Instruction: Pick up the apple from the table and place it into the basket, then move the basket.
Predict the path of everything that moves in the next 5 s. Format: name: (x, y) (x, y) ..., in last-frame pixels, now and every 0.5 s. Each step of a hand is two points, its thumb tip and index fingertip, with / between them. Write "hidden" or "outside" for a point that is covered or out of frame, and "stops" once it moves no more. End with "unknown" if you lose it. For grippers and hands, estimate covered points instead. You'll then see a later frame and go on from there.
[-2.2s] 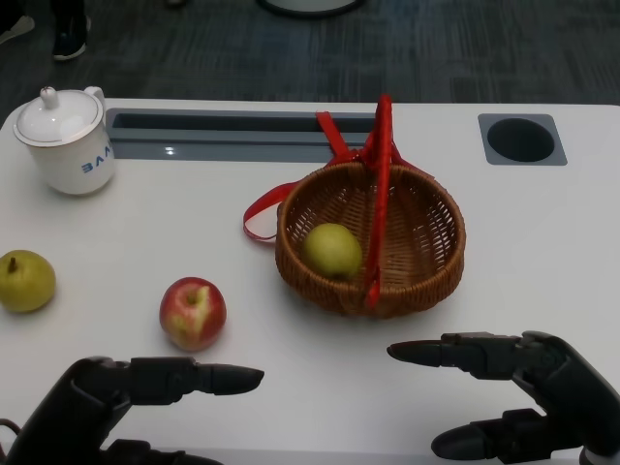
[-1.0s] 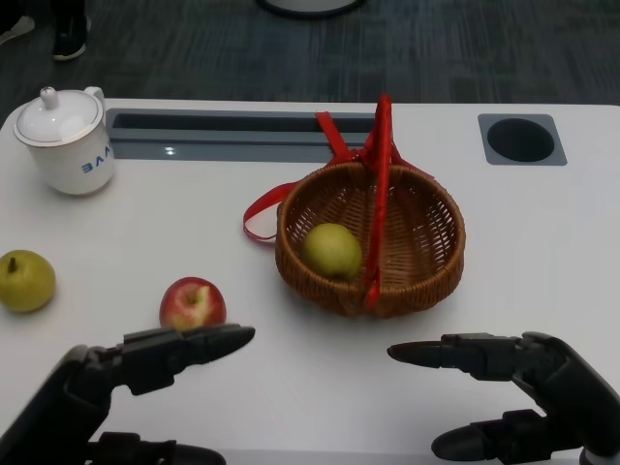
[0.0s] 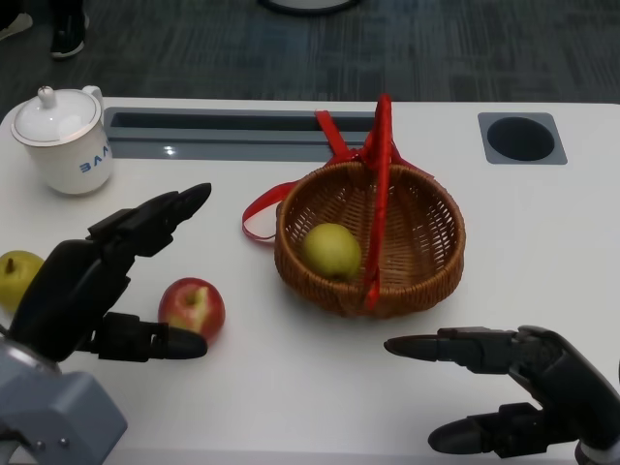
red apple: (193, 313) (193, 311) (193, 310) (196, 303) (201, 294) (212, 267) (227, 229) (265, 207) (310, 189) (323, 192) (360, 213)
left robot hand: (206, 347)/(210, 186) (210, 352)/(211, 207) (213, 356)/(211, 227) (218, 351)/(218, 235) (226, 339)/(230, 235) (239, 315)/(244, 208) (255, 283)/(260, 165) (290, 261)/(302, 144) (328, 243)/(350, 128) (340, 244)/(363, 134) (346, 243)/(358, 115)
right robot hand: (428, 441)/(385, 345) (429, 446)/(384, 350) (429, 452)/(383, 355) (429, 455)/(383, 358) (429, 457)/(383, 360) (429, 457)/(382, 360) (427, 456)/(382, 360) (426, 456)/(381, 360) stops

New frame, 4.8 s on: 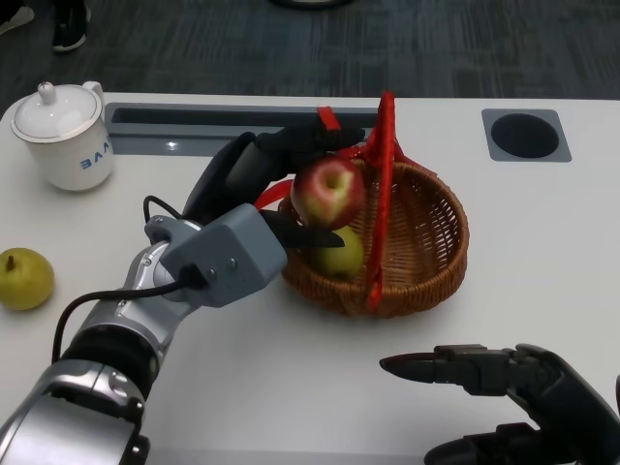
red apple: (327, 192) (410, 245) (406, 249) (404, 251) (404, 251) (404, 251) (404, 251) (404, 251) (401, 251) (399, 251) (404, 244)
green pear: (334, 253) (347, 253) (343, 249) (340, 247) (340, 247) (340, 247) (340, 247) (340, 247) (338, 252) (336, 257) (343, 250)
left robot hand: (344, 243)/(364, 134) (350, 243)/(348, 87) (321, 280)/(325, 114) (285, 325)/(298, 163) (259, 368)/(277, 225) (253, 390)/(271, 254) (257, 395)/(277, 260) (261, 402)/(281, 267) (264, 401)/(282, 267) (267, 400)/(283, 267) (269, 399)/(282, 267)
right robot hand: (424, 460)/(380, 362) (425, 460)/(381, 362) (431, 457)/(386, 358) (444, 446)/(399, 346) (476, 410)/(433, 305) (494, 354)/(456, 243) (480, 318)/(415, 243) (487, 300)/(411, 234) (487, 309)/(409, 251) (486, 317)/(408, 267) (483, 313)/(411, 269)

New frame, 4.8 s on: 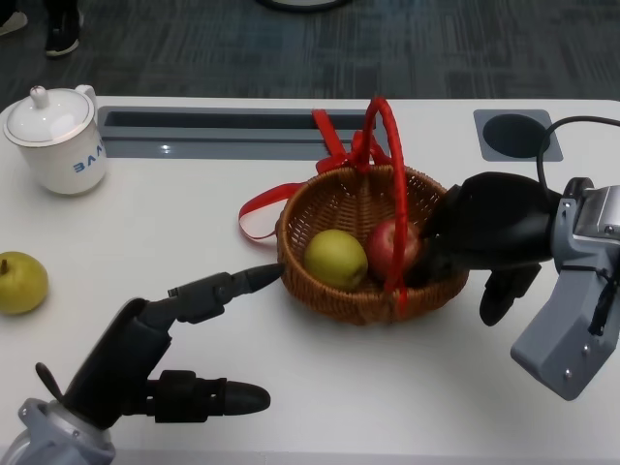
red apple: (397, 251) (414, 234) (431, 217) (462, 193) (504, 168) (526, 159) (546, 153) (541, 159) (532, 170) (537, 173) (537, 174)
wicker basket with red handle: (372, 237) (390, 219) (409, 202) (441, 177) (481, 154) (502, 147) (522, 142) (522, 147) (514, 153) stops
green pear: (335, 260) (354, 235) (372, 211) (406, 181) (447, 154) (468, 144) (489, 138) (486, 144) (477, 151) (483, 151) (484, 151)
left robot hand: (269, 399)/(284, 267) (267, 398)/(280, 267) (266, 398)/(277, 267) (261, 400)/(271, 271) (250, 418)/(256, 289) (236, 425)/(240, 297) (228, 431)/(230, 304) (229, 431)/(232, 305) (231, 428)/(234, 303) (228, 422)/(232, 296) (224, 414)/(229, 288)
right robot hand: (485, 322)/(407, 277) (478, 299)/(417, 257) (471, 277)/(427, 238) (483, 249)/(449, 212) (517, 220)/(487, 182) (534, 206)/(506, 165) (550, 196)/(525, 153) (545, 192)/(527, 137) (520, 196)/(515, 109) (524, 205)/(520, 94) (544, 219)/(531, 98)

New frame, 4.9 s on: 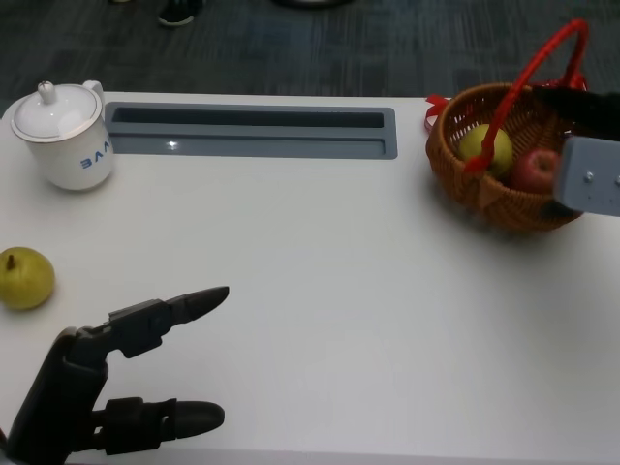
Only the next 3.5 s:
left robot hand: (224, 415)/(229, 289) (224, 410)/(231, 286) (225, 406)/(234, 281) (229, 413)/(240, 286) (230, 419)/(243, 288) (228, 417)/(241, 285) stops
right robot hand: (542, 210)/(532, 91) (552, 254)/(528, 127) (510, 325)/(467, 191) (437, 372)/(385, 245) (394, 388)/(342, 272) (396, 385)/(350, 275) (399, 397)/(353, 286) (400, 402)/(354, 291)

